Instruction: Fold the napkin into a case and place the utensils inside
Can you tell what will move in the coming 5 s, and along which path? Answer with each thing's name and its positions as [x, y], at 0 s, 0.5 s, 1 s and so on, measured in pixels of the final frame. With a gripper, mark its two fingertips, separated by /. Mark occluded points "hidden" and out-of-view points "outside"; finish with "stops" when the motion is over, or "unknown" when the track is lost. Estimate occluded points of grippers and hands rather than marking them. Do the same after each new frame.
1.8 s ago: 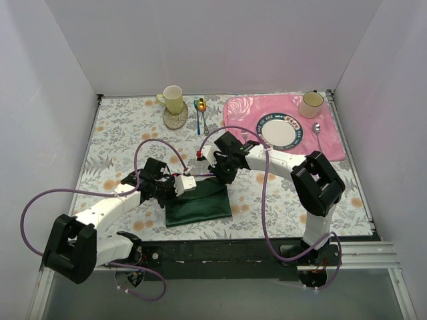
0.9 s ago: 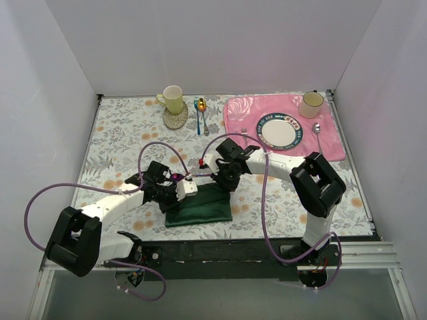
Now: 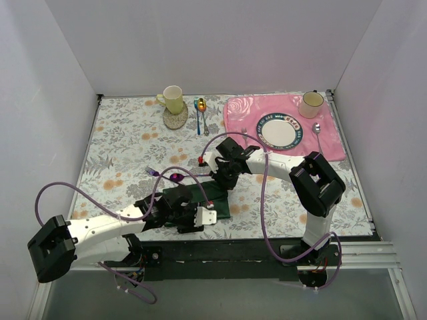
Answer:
robot's left gripper: [198, 218]/[198, 229] [200, 219]/[199, 225] [198, 218]/[198, 220] [200, 211]/[200, 213] [196, 194]/[196, 196] [195, 192]/[196, 199] [188, 216]/[186, 227] [189, 215]/[188, 224] [191, 218]/[191, 220] [191, 203]/[191, 205] [187, 191]/[187, 193]

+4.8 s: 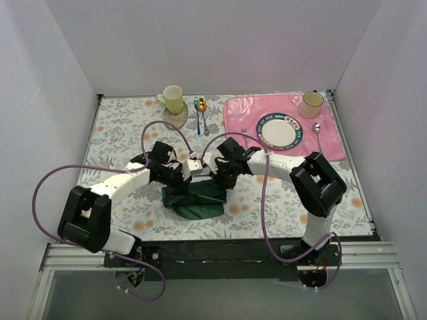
robot's left gripper: [189, 193]/[189, 195] [183, 193]/[183, 194] [183, 192]/[184, 193] [183, 192]/[184, 193] [183, 192]/[184, 193] [181, 179]/[184, 187] [191, 211]/[189, 222] [191, 211]/[189, 219] [193, 205]/[193, 207] [188, 191]/[188, 192] [186, 193]/[187, 195]
robot's right gripper: [220, 189]/[220, 189] [220, 189]/[220, 189] [222, 183]/[224, 179] [220, 178]/[224, 170] [213, 181]/[215, 177] [216, 185]/[216, 185] [216, 184]/[216, 184] stops

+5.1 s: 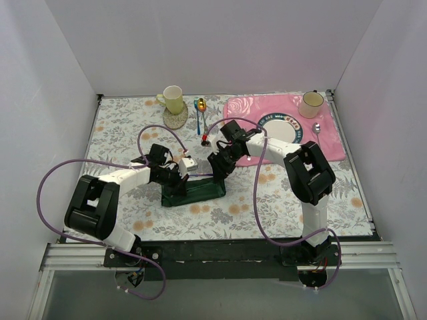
robot's left gripper: [186, 193]/[187, 194] [186, 192]/[186, 193] [186, 192]/[186, 193] [185, 192]/[186, 193] [185, 179]/[190, 188] [198, 175]/[203, 186] [206, 182]/[209, 189] [208, 185]/[209, 186] [206, 191]/[207, 192] [205, 194]/[206, 195] [206, 195]/[207, 197]
robot's right gripper: [214, 182]/[217, 178] [212, 185]/[216, 180] [211, 185]/[216, 180] [213, 184]/[216, 182] [214, 184]/[214, 184] [214, 183]/[214, 183] [213, 183]/[213, 183] [213, 183]/[213, 183] [213, 179]/[213, 178] [208, 184]/[208, 184] [206, 191]/[207, 189]

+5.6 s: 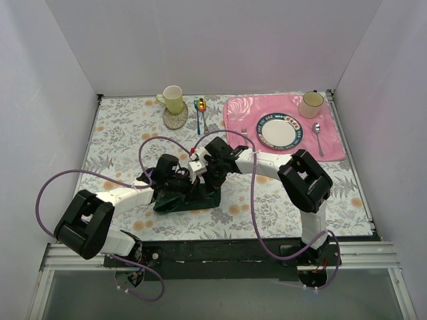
robot's left gripper: [205, 197]/[205, 199] [205, 197]/[205, 198] [204, 197]/[205, 198] [204, 198]/[204, 199] [204, 196]/[205, 197] [206, 197]/[207, 198] [204, 191]/[205, 191] [194, 191]/[195, 191] [198, 191]/[199, 192] [201, 191]/[202, 192] [206, 187]/[207, 188]
robot's right gripper: [208, 190]/[208, 190] [209, 187]/[209, 187] [208, 190]/[210, 187] [206, 187]/[206, 187] [209, 186]/[209, 186] [211, 186]/[211, 186] [218, 184]/[218, 184] [213, 186]/[213, 186] stops

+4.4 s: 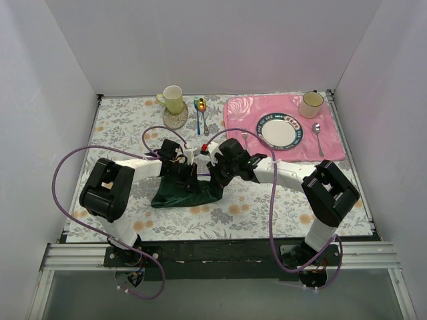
dark green napkin: [185, 193] [189, 189] [189, 189] [189, 189] [189, 189] [189, 189] [189, 189] [190, 189] [191, 187] stops
robot's left gripper: [201, 192]/[202, 192] [205, 186]/[206, 186] [207, 188]/[208, 188] [192, 183]/[198, 183] [189, 190]/[193, 191] [188, 187]/[195, 189] [187, 189]/[193, 191] [193, 188]/[194, 188] [195, 185]/[196, 185] stops

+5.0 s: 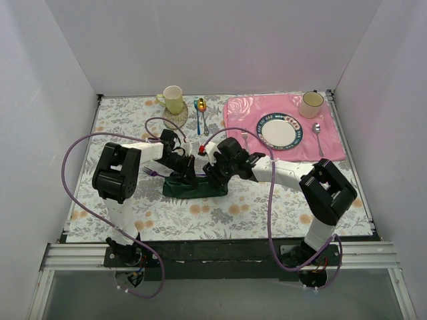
dark green napkin: [194, 187] [195, 187] [194, 187] [194, 191] [195, 197] stops
robot's left gripper: [197, 186]/[198, 186] [198, 186]/[199, 186] [195, 185]/[199, 184] [182, 176]/[188, 178] [194, 188]/[199, 193] [197, 193]/[199, 194] stops
robot's right gripper: [209, 184]/[214, 177] [209, 186]/[215, 177] [211, 182]/[213, 178] [211, 186]/[212, 184] [211, 188]/[211, 187] [211, 189]/[211, 187] [211, 191]/[211, 188] [210, 193]/[212, 185] [210, 187]/[213, 177] [214, 189]/[215, 185] [214, 185]/[214, 185]

